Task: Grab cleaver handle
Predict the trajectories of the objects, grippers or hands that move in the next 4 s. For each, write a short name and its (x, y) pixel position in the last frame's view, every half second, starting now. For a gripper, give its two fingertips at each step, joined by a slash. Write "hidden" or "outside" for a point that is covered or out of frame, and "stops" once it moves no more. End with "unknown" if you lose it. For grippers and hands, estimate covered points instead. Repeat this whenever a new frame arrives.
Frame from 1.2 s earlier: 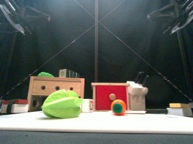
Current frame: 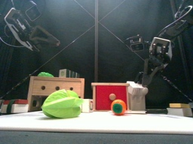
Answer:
toy cleaver with black handle: (139, 112) (139, 112) (139, 112) (139, 112) (137, 101) (135, 97) stops
orange toy carrot: (118, 107) (118, 107) (118, 107) (118, 107) (112, 107) (92, 107) stops
right gripper: (144, 87)/(143, 83) (151, 101)/(148, 97) (156, 113)/(153, 111) (156, 113)/(154, 111) (154, 102)/(152, 100) (153, 99)/(151, 97) stops

